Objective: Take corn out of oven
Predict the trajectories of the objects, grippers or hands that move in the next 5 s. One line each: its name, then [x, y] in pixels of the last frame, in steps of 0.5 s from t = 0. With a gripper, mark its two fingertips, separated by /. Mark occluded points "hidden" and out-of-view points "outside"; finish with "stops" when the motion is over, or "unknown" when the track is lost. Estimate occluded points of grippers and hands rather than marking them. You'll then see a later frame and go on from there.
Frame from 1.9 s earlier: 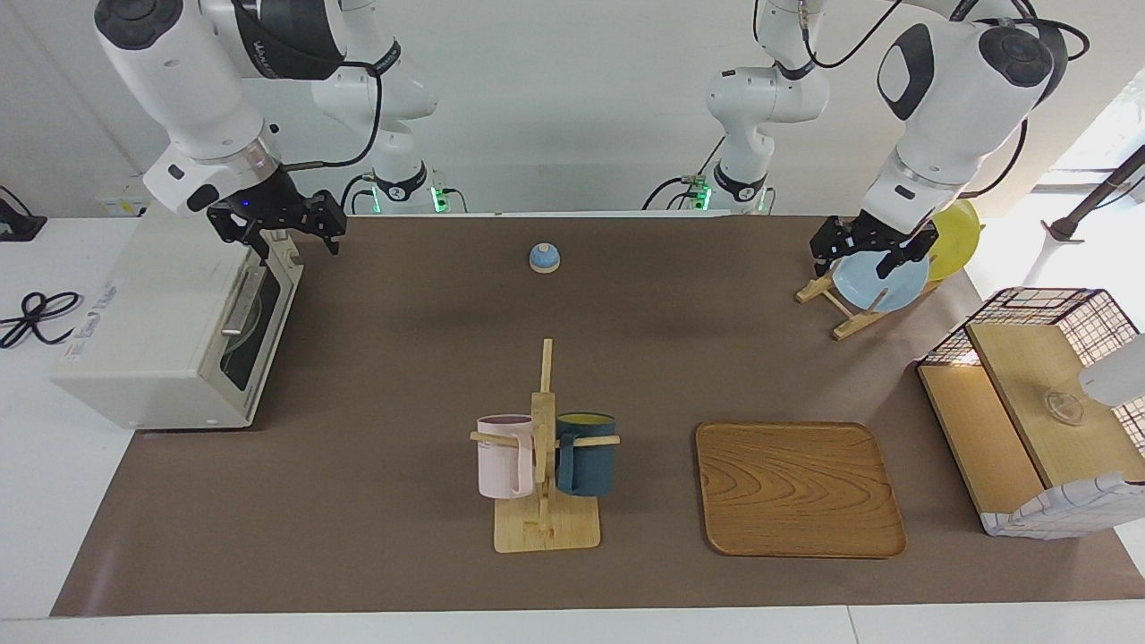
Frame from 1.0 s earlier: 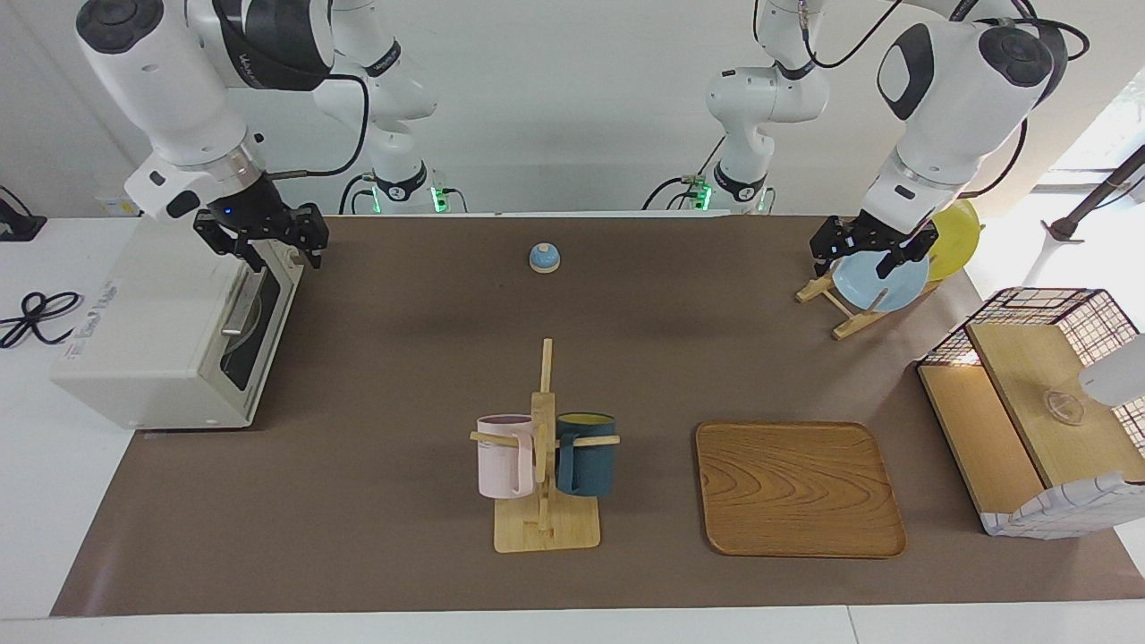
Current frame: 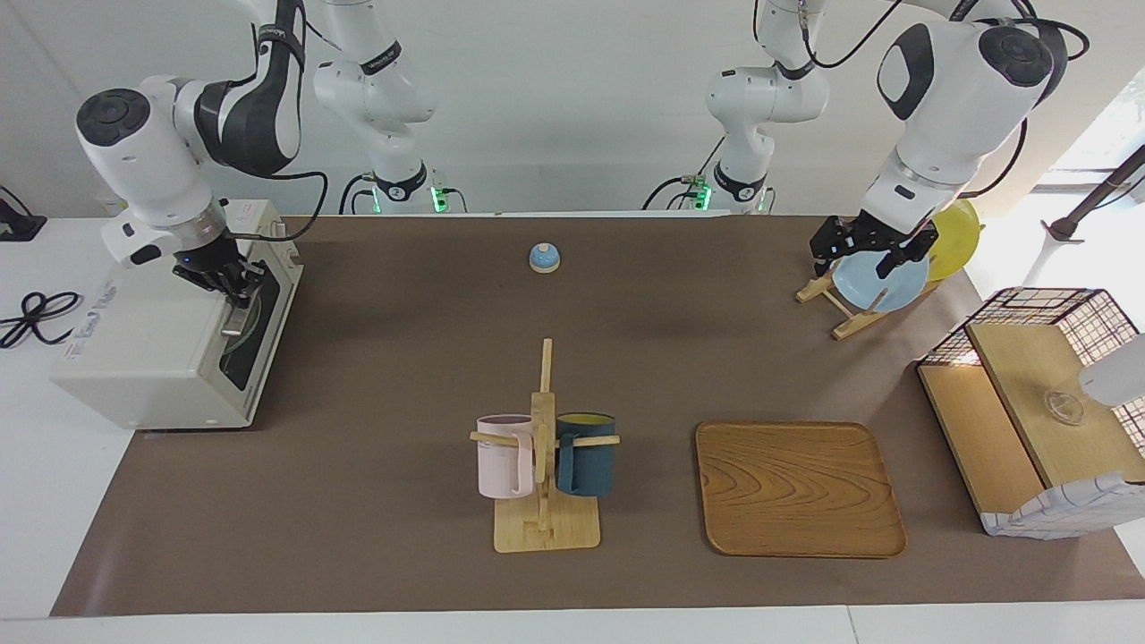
oven door with glass window: [258, 329] [260, 329] [280, 330] [306, 347] stops
pale green plate: hidden hidden [235, 320] [250, 322] [254, 324] [256, 324] [257, 324] [258, 324] [276, 325] [345, 324] [438, 330]
yellow corn cob: hidden hidden [228, 317] [241, 322] [254, 321] [259, 319] [257, 322] [257, 324] [273, 324] [339, 322] [431, 328]
robot's right gripper: [242, 302]/[242, 302] [250, 303]/[251, 304] [308, 319]/[309, 319] [357, 354]/[357, 354] [368, 365]/[368, 365] [393, 335]/[394, 335] [305, 319]/[332, 326] [297, 323]/[320, 327] [313, 320]/[316, 320] [396, 309]/[397, 309] [517, 315]/[518, 315]

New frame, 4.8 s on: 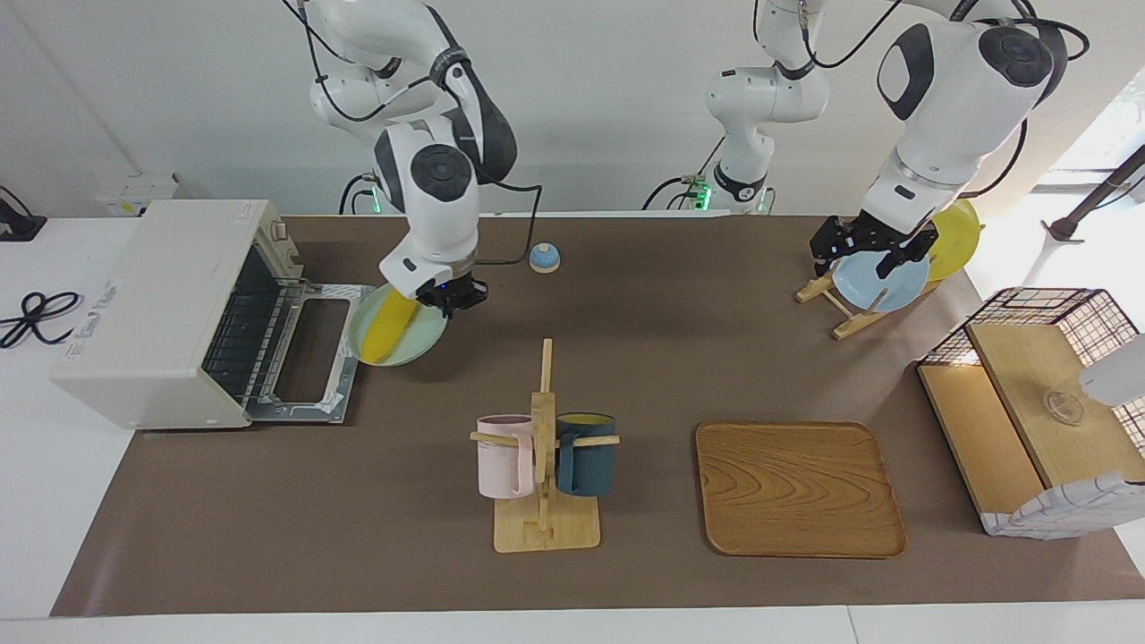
oven door with glass window: [311, 352] [311, 352] [311, 352] [311, 352] [311, 352] [311, 352] [311, 352] [308, 349] [288, 336] [261, 329] [258, 329]
pale green plate: [397, 326] [489, 335] [540, 345] stops
yellow corn cob: [390, 324] [482, 333] [538, 343] stops
robot's left gripper: [823, 272]/[881, 273] [824, 272]/[882, 273] [833, 273]/[890, 273] [834, 275]/[892, 275] [768, 278]/[827, 286] [641, 285]/[693, 303] [557, 305]/[602, 326] [526, 326]/[567, 349] [519, 324]/[559, 346] [519, 323]/[558, 346] [527, 332]/[555, 346]
robot's right gripper: [449, 314]/[451, 315] [575, 329]/[576, 329] [584, 344]/[587, 345] [556, 330]/[578, 334] [434, 343]/[435, 343] [376, 357]/[377, 357] [364, 357]/[364, 357] [361, 354]/[362, 354] [312, 316]/[312, 316] [256, 295]/[257, 295] [250, 264]/[251, 264]

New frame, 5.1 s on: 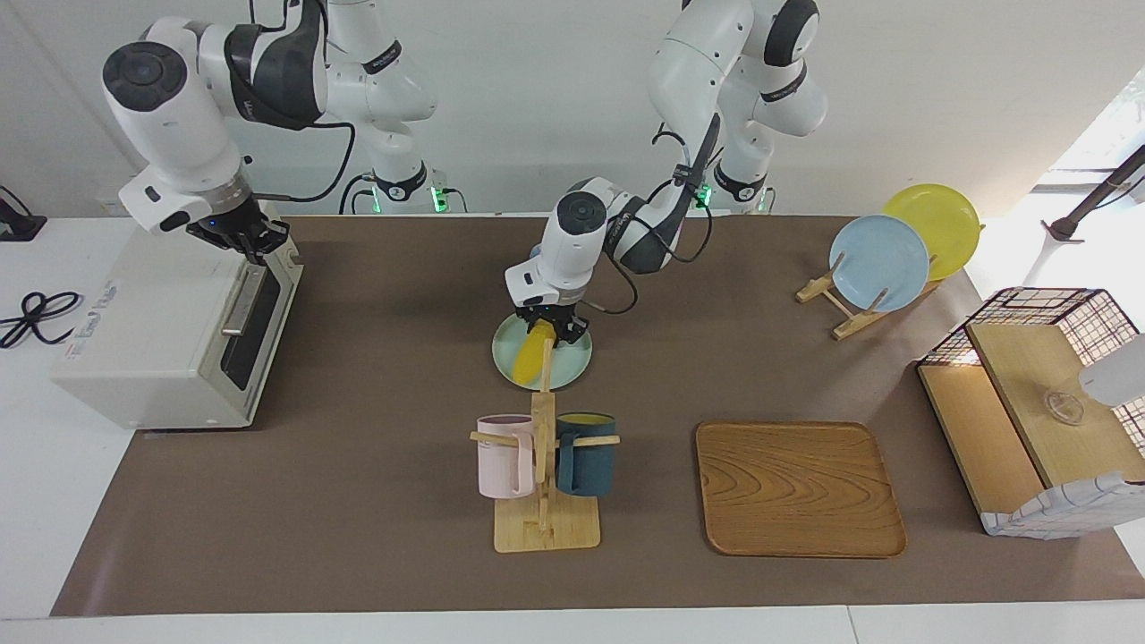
yellow corn cob: [535, 349] [551, 356] [666, 368] [819, 411] [822, 471] [815, 503] [808, 500] [804, 495] stops
robot's left gripper: [530, 335]/[553, 346] [543, 340]/[568, 350] [650, 350]/[679, 355] [798, 389]/[828, 390] [804, 458]/[833, 458] [790, 481]/[819, 481] [780, 478]/[821, 479] [788, 466]/[840, 467] [846, 364]/[904, 362] [850, 274]/[907, 272] [824, 259]/[880, 258]
robot's right gripper: [256, 259]/[256, 259] [299, 258]/[328, 257] [279, 254]/[344, 249] [277, 256]/[342, 252] [273, 253]/[338, 248] [278, 237]/[342, 233] stops

